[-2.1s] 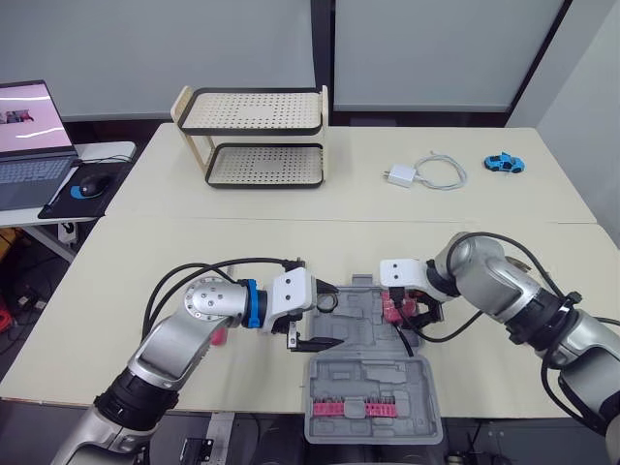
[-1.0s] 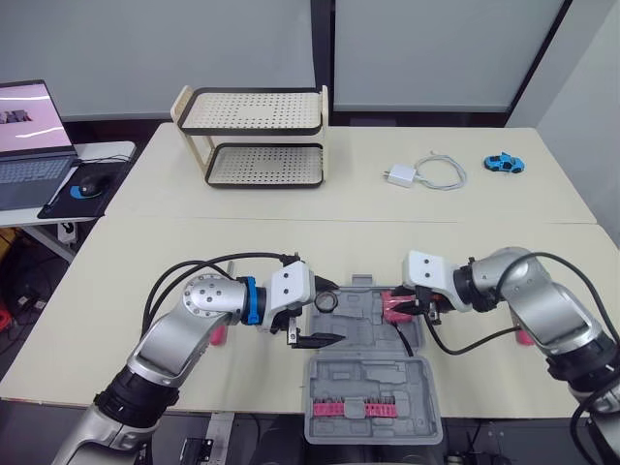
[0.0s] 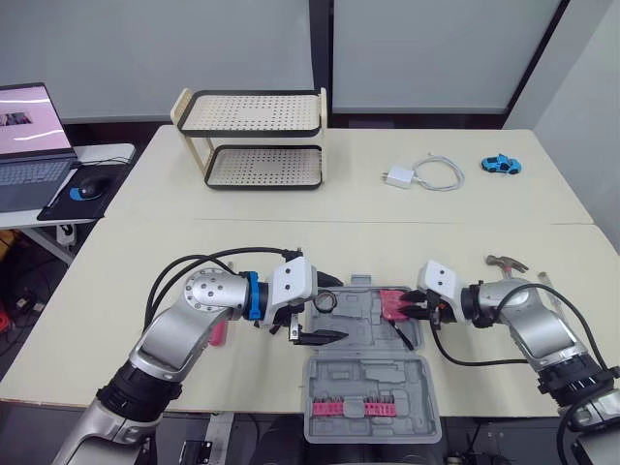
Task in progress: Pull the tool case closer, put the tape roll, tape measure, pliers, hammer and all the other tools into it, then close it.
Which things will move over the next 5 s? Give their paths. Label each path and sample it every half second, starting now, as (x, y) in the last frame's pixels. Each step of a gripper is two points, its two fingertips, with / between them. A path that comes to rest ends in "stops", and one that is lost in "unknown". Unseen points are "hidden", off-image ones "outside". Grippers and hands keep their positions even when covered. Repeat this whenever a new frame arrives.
left gripper: (344, 284)/(349, 334) (263, 293)/(280, 330) (182, 302)/(211, 327) (117, 310)/(156, 324) (116, 313)/(159, 324) (131, 321)/(170, 335) (142, 335)/(174, 357) (199, 315)/(225, 334) (256, 294)/(276, 310) (290, 282)/(307, 297) (289, 282)/(305, 297)
right gripper: (399, 297)/(398, 310) (462, 310)/(457, 322) (524, 322)/(516, 334) (580, 332)/(566, 346) (609, 334)/(578, 361) (615, 329)/(584, 365) (613, 324)/(591, 364) (545, 308)/(526, 352) (477, 291)/(462, 340) (436, 282)/(423, 334) (435, 284)/(422, 335)

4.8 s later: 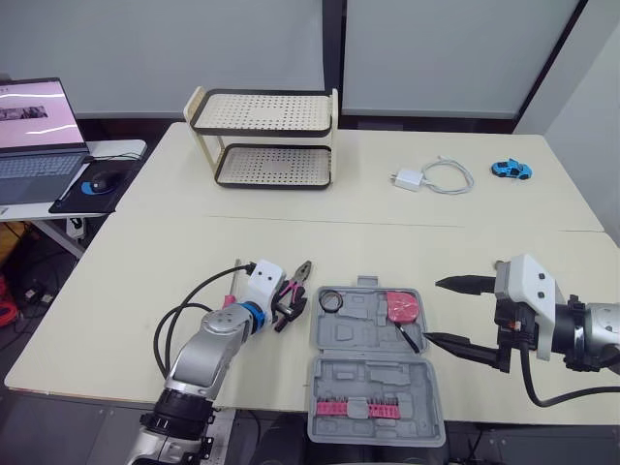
pink and black pliers: (284, 297) (288, 295) (301, 268) (341, 307) (364, 321) (365, 320) (360, 322) stops
left gripper: (290, 282)/(307, 298) (289, 283)/(302, 294) (303, 256)/(312, 275) (345, 293)/(349, 316) (369, 307)/(369, 331) (370, 306)/(370, 329) (365, 308)/(365, 331) (364, 309)/(364, 333) (363, 311)/(362, 335) (362, 313)/(361, 336) (344, 300)/(341, 347)
right gripper: (435, 283)/(422, 334) (435, 285)/(421, 336) (443, 282)/(425, 333) (430, 299)/(416, 351) (400, 305)/(391, 356) (384, 299)/(377, 347) (378, 311)/(376, 329) (376, 312)/(374, 332) (374, 305)/(372, 342) (369, 314)/(367, 337) (376, 314)/(374, 332)

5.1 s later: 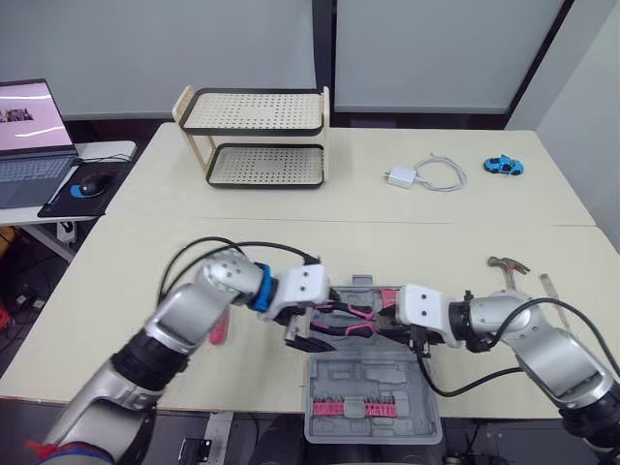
pink and black pliers: (358, 321) (376, 317) (364, 322) (356, 327) (352, 333) stops
left gripper: (340, 296)/(336, 350) (294, 306)/(285, 359) (290, 309)/(282, 363) (291, 307)/(283, 363) (294, 306)/(287, 360) (295, 304)/(289, 359) (294, 306)/(289, 360) (293, 309)/(288, 362) (281, 329)/(279, 363) (273, 350)/(273, 362) (291, 350)/(291, 358)
right gripper: (378, 313)/(376, 331) (398, 305)/(397, 322) (384, 315)/(381, 325) (378, 322)/(375, 331) (373, 326)/(369, 344) (347, 310)/(346, 319) (341, 312)/(341, 317) (342, 319)/(342, 323) (390, 336)/(390, 339) (437, 351)/(436, 353) (430, 353)/(429, 355)

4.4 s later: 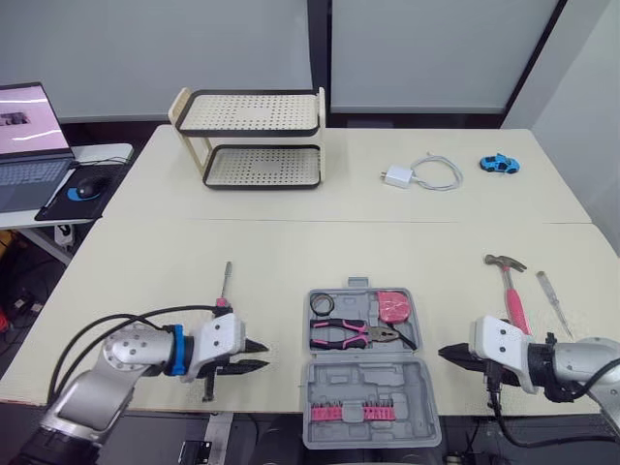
pink tape measure: (393, 307) (396, 307) (399, 308) (400, 307) (397, 300) (397, 289) (396, 281) stops
pink and black pliers: (352, 334) (354, 334) (356, 333) (357, 331) (356, 325) (357, 312) (357, 303) stops
grey tool case: (368, 368) (369, 368) (370, 367) (370, 366) (369, 357) (369, 341) (367, 332) stops
black tape roll: (322, 304) (325, 303) (328, 302) (330, 301) (328, 295) (329, 283) (329, 275) stops
left gripper: (269, 350)/(269, 363) (287, 350)/(288, 359) (305, 350)/(306, 355) (319, 349)/(320, 351) (318, 343)/(320, 345) (319, 328)/(321, 330) (319, 319)/(321, 320) (319, 315)/(321, 317) (318, 315)/(320, 317) (315, 316)/(317, 318) (312, 317)/(313, 320)
right gripper: (439, 351)/(438, 353) (432, 352)/(431, 354) (424, 354)/(423, 356) (418, 354)/(417, 356) (415, 345)/(414, 347) (413, 332)/(412, 334) (410, 323)/(409, 325) (409, 320)/(408, 322) (408, 319)/(407, 320) (411, 319)/(410, 321) (416, 320)/(415, 322)

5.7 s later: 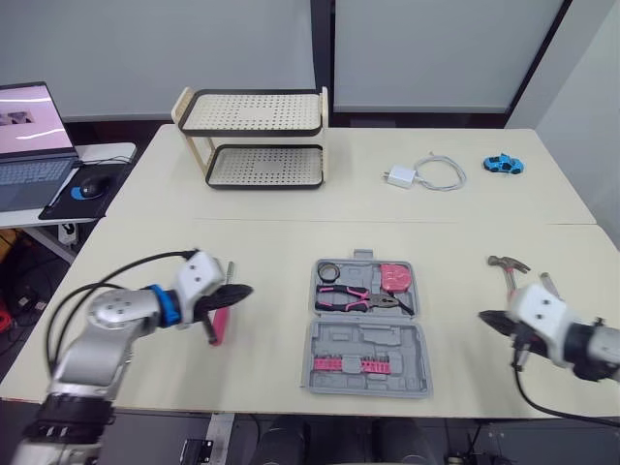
left gripper: (252, 288)/(254, 291) (133, 302)/(147, 307) (107, 317)/(146, 327) (127, 300)/(164, 316) (197, 282)/(223, 311) (300, 264)/(310, 310) (359, 260)/(371, 309) (383, 267)/(394, 319) (397, 269)/(407, 322) (396, 268)/(406, 321) (377, 276)/(386, 328)
right gripper: (480, 313)/(479, 316) (616, 334)/(604, 343) (618, 327)/(603, 358) (618, 323)/(600, 355) (611, 313)/(581, 338) (596, 297)/(552, 311) (576, 296)/(543, 303) (569, 299)/(542, 304) (561, 302)/(550, 305) (562, 303)/(556, 306) (555, 303)/(549, 305)

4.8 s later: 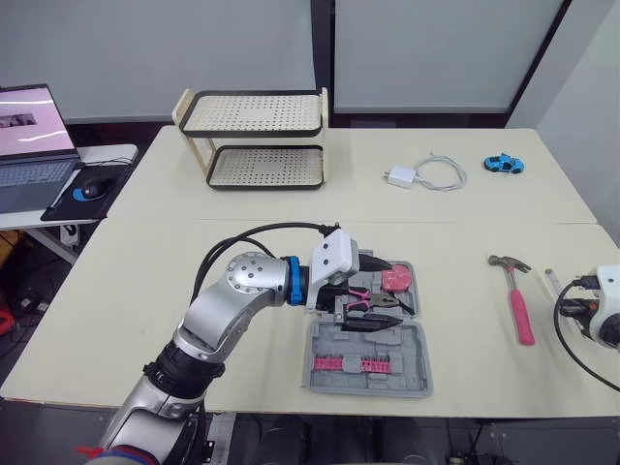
clear tester screwdriver: (564, 300) (517, 311) (472, 330) (469, 331) (469, 330) (469, 325) (458, 315) (448, 305) (393, 323) (361, 325) (350, 328)
left gripper: (393, 267)/(403, 321) (364, 283)/(370, 337) (355, 289)/(358, 344) (353, 289)/(356, 344) (352, 288)/(356, 343) (342, 289)/(347, 343) (319, 292)/(323, 346) (296, 295)/(298, 350) (285, 307)/(282, 363) stops
right gripper: (564, 303)/(558, 306) (522, 315)/(515, 318) (481, 334)/(464, 338) (486, 332)/(456, 337) (483, 328)/(462, 332) (471, 323)/(463, 326) (463, 313)/(456, 320) (454, 304)/(449, 314) (398, 317)/(398, 327) (365, 321)/(363, 329) (354, 325)/(352, 333)

